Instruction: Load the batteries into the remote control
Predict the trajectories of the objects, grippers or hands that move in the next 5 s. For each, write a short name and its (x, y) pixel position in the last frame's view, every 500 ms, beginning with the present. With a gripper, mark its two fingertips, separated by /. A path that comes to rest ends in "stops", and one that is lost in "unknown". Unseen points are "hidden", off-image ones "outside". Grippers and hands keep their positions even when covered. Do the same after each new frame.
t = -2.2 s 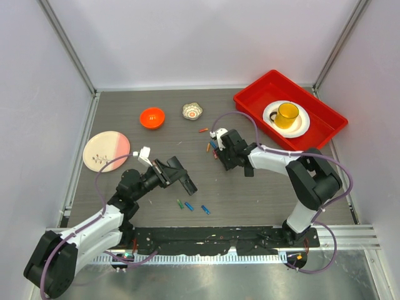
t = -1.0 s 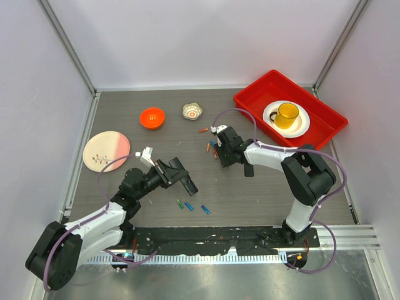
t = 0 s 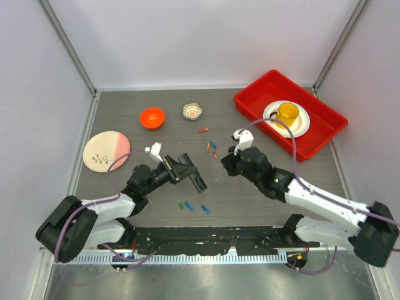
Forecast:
black remote control: (193, 172) (207, 171) (209, 167) stops
black battery: hidden (223, 178) (216, 178) (215, 177) (215, 177) (214, 178) (213, 179) (211, 180) hidden hidden hidden
robot's left gripper: (195, 168)/(196, 168) (209, 166)/(210, 165) (212, 163)/(213, 162) stops
robot's right gripper: (224, 159)/(225, 159) (220, 170)/(221, 170) (212, 168)/(213, 167) (214, 168)/(215, 167) (216, 170)/(216, 169) (215, 171)/(215, 171) (212, 174)/(213, 174) (210, 176)/(211, 176) (208, 177)/(212, 175) (206, 177)/(213, 174) (206, 176)/(215, 171)

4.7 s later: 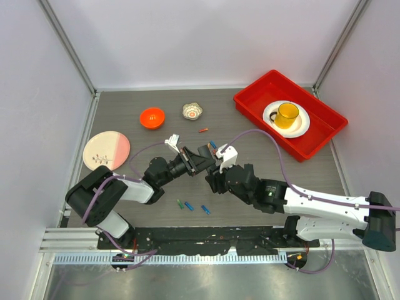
robot's right gripper: (207, 177)/(214, 173) (205, 175)/(216, 170) (205, 173)/(218, 166) (213, 163)/(230, 161) (212, 169)/(223, 170) (210, 167)/(220, 170) (210, 168)/(219, 171) (211, 169)/(219, 172) (212, 168)/(221, 171) (218, 171)/(228, 171) (221, 174)/(233, 174)

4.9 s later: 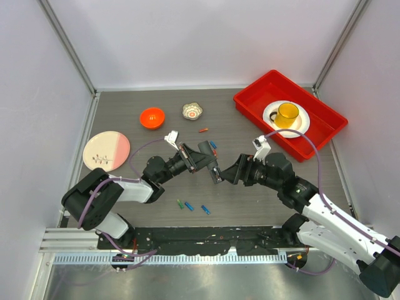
robot's right gripper: (221, 174)/(232, 174) (220, 174)/(232, 174) (219, 175)/(230, 175) (219, 174)/(231, 175) (216, 167)/(226, 169) (213, 163)/(221, 167) stops

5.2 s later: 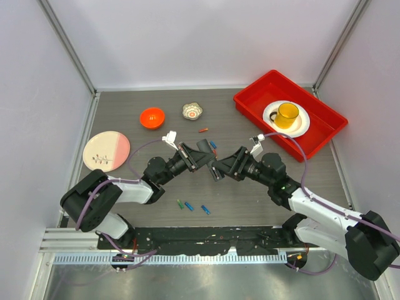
black remote control: (210, 160) (211, 161) (210, 160) (210, 160) (210, 159) (212, 161) (214, 162) (213, 162) (213, 162) (209, 161) (196, 160)
black battery: (215, 174) (215, 174) (215, 174) (215, 173) (215, 173) (216, 175) (217, 176) (216, 176) (216, 176) (212, 174) (200, 174)
robot's left gripper: (214, 154)/(214, 153) (214, 155)/(214, 154) (213, 155)/(214, 154) (213, 154)/(214, 154) (213, 152)/(214, 152) (217, 156)/(217, 155) (218, 157)/(218, 156) (218, 157)/(218, 156) (218, 156)/(218, 156) (216, 155)/(217, 155) (195, 156)/(196, 155)
robot's right gripper: (213, 164)/(218, 169) (213, 165)/(216, 168) (212, 169)/(215, 170) (211, 169)/(216, 171) (212, 168)/(220, 171) (216, 168)/(223, 169) (218, 170)/(223, 170) (218, 171)/(222, 171) (217, 170)/(221, 171) (219, 170)/(227, 171) (232, 161)/(245, 161)

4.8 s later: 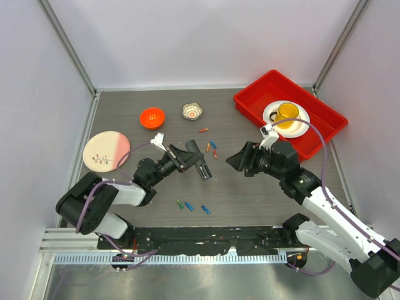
black remote control: (199, 160) (189, 161) (181, 163) (181, 164) stops
black battery: (202, 173) (193, 175) (185, 177) stops
robot's left gripper: (202, 155)/(202, 154) (188, 157)/(188, 156) (184, 157)/(184, 156) (184, 158)/(184, 157) (185, 158)/(185, 158) stops
robot's right gripper: (228, 160)/(240, 160) (222, 149)/(235, 148) (200, 134)/(216, 130) (198, 133)/(215, 130) (196, 131)/(211, 127) (197, 131)/(209, 128) (201, 132)/(210, 129) (212, 137)/(222, 135) (221, 154)/(231, 152) (222, 158)/(232, 157) (220, 164)/(229, 159)

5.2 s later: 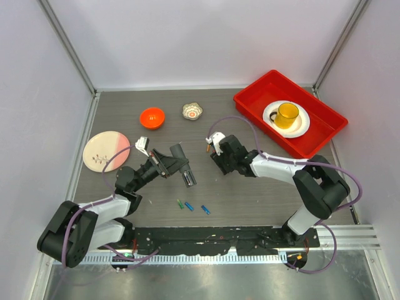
black remote control: (183, 166) (183, 166) (183, 166) (183, 167) (183, 167) (184, 167) (184, 167) (184, 168) (186, 169) (196, 171) (202, 171)
black battery: (187, 179) (186, 180) (186, 181) (187, 181) (187, 181) (188, 181) (188, 181) (188, 181) (189, 182) (199, 184) (204, 183)
orange battery: hidden hidden hidden hidden (228, 170) hidden hidden hidden hidden (228, 164) (219, 179)
robot's left gripper: (187, 160)/(187, 159) (186, 160)/(186, 160) (186, 161)/(186, 160) (186, 160)/(186, 160) (187, 161)/(187, 160) (187, 162)/(187, 161) (187, 162)/(187, 161) (187, 162)/(187, 161) (189, 164)/(189, 163) (201, 167)/(202, 166) (210, 167)/(211, 166)
robot's right gripper: (221, 167)/(229, 160) (223, 172)/(227, 163) (223, 171)/(229, 160) (220, 132)/(237, 131) (222, 161)/(234, 164) (225, 169)/(234, 171) (226, 169)/(232, 171) (226, 169)/(230, 170) (231, 167)/(232, 167) (228, 168)/(229, 167) (219, 185)/(220, 185)

